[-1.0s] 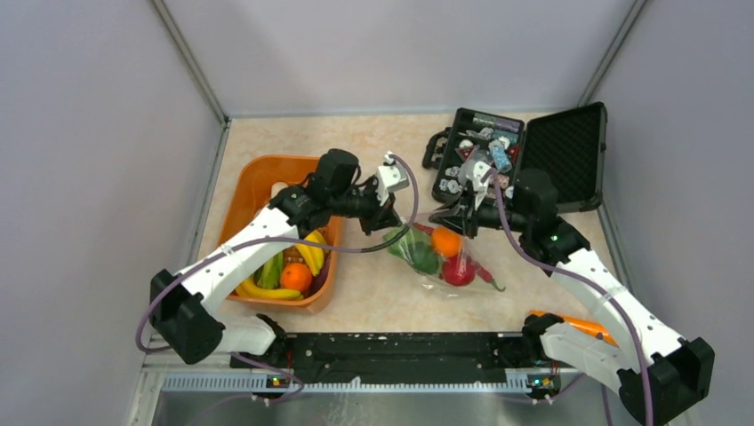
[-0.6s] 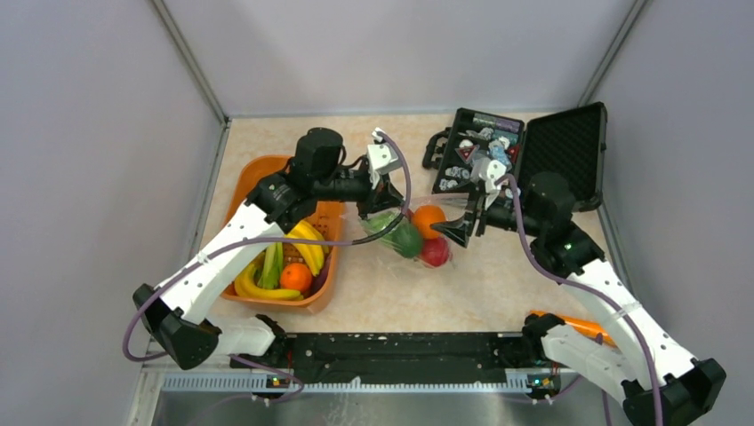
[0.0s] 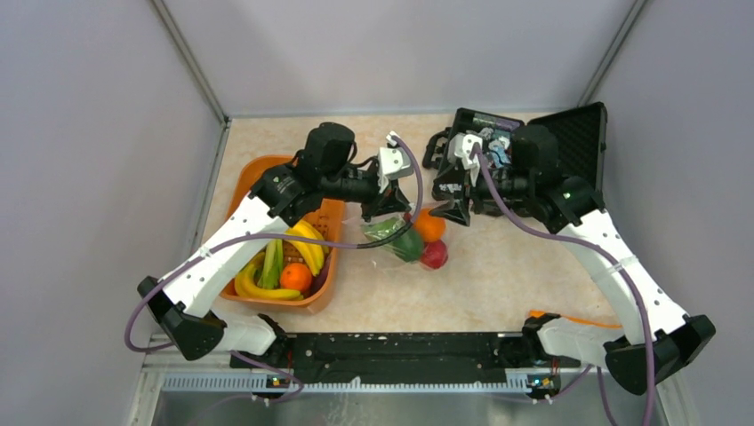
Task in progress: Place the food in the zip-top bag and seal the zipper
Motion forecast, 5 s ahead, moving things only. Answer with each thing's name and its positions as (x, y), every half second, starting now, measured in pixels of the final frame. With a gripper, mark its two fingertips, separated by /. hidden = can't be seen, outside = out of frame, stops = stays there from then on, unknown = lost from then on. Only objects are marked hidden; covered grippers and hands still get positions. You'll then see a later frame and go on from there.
clear zip-top bag of produce: (403, 237) (403, 237) (404, 238) (409, 238) (414, 233) (415, 233) (415, 234) (417, 256) (424, 272) (419, 247) (441, 259)
robot's left gripper: (410, 207)/(410, 207) (411, 208)/(411, 208) (410, 207)/(410, 207) (395, 209)/(395, 209) (371, 212)/(371, 212) (353, 212)/(355, 216) (325, 179)/(355, 206) (304, 165)/(341, 183) (307, 163)/(344, 179) (309, 164)/(345, 180) (307, 167)/(342, 173)
robot's right gripper: (428, 211)/(432, 183) (425, 213)/(425, 192) (420, 206)/(420, 203) (424, 204)/(424, 204) (427, 200)/(427, 200) (428, 197)/(428, 197) (431, 204)/(431, 204) (437, 223)/(437, 223) (423, 209)/(423, 209) (424, 183)/(443, 171) (472, 172)/(503, 170)

